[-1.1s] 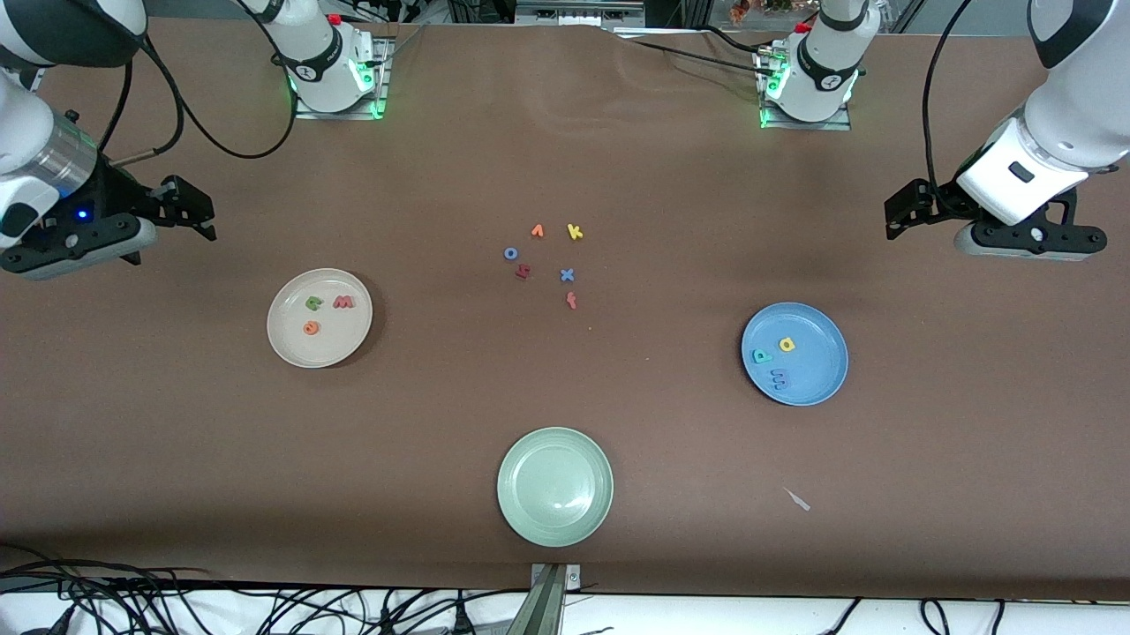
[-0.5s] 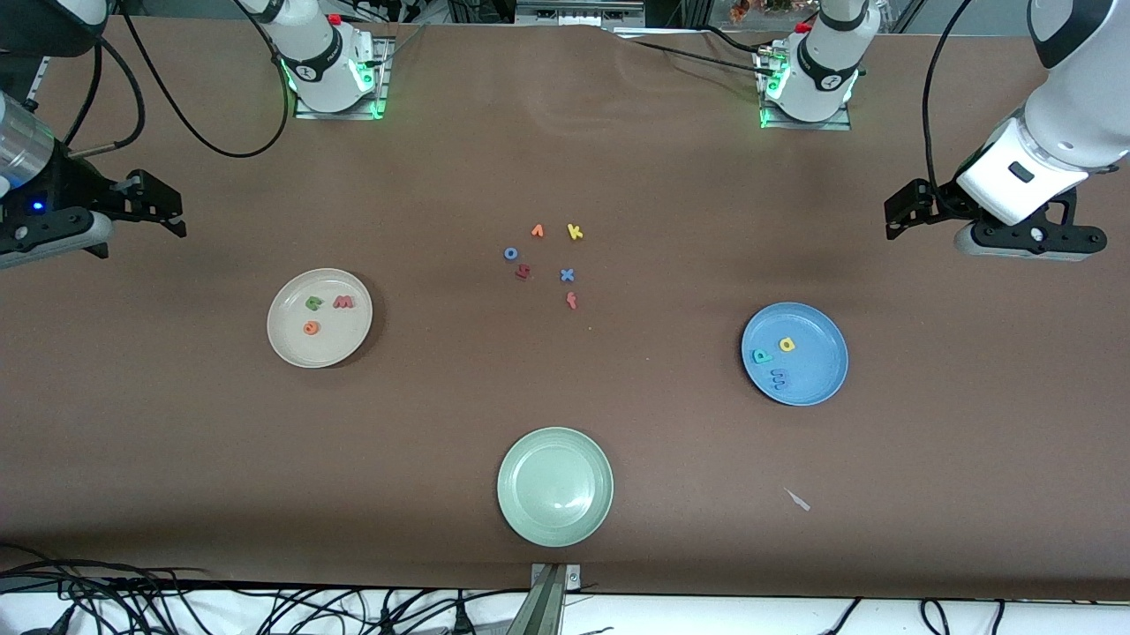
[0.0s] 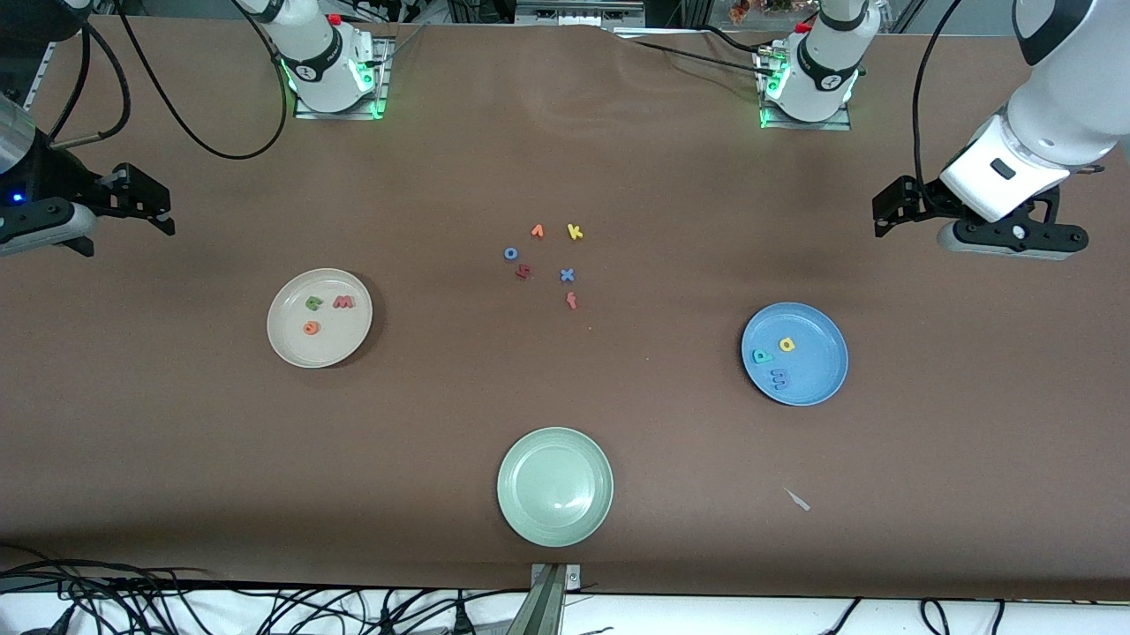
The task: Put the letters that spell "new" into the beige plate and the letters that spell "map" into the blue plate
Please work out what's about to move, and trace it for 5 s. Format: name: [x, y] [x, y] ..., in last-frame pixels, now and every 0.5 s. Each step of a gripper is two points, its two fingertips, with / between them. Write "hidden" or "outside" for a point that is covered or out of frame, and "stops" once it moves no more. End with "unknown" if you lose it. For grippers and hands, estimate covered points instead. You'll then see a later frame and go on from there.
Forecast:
robot's right gripper: [96, 250]/[169, 231] [94, 247]/[168, 228] [84, 246]/[157, 228] [85, 246]/[158, 229] [86, 247]/[159, 229] [102, 255]/[172, 237] [63, 237]/[136, 223] [50, 218]/[121, 206] [76, 224]/[146, 208] [84, 235]/[155, 219] [84, 243]/[156, 228]

